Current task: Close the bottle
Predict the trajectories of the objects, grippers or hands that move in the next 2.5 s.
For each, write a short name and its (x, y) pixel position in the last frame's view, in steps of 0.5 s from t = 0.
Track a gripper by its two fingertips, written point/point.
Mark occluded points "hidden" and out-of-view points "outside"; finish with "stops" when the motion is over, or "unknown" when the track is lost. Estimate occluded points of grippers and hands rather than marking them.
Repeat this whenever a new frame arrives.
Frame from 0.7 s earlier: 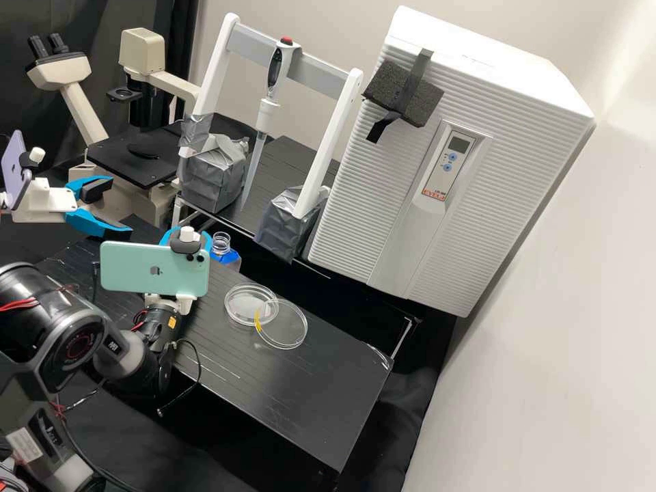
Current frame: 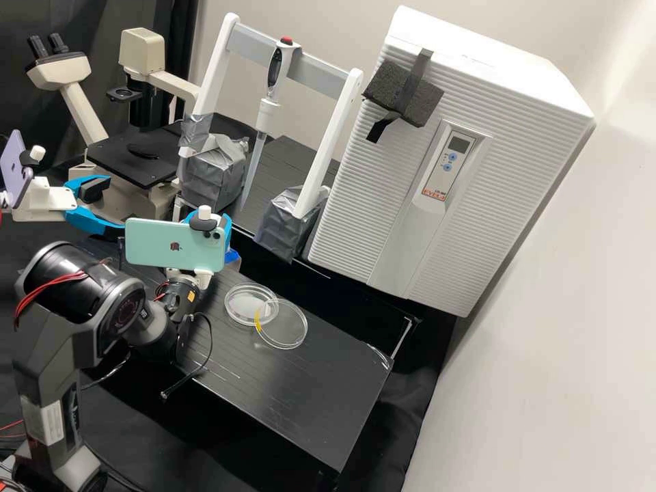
robot's right gripper: (223, 217)/(207, 215) (227, 224)/(211, 221) (231, 224)/(215, 221) (231, 225)/(215, 222) (231, 228)/(215, 225) (267, 245)/(172, 226)

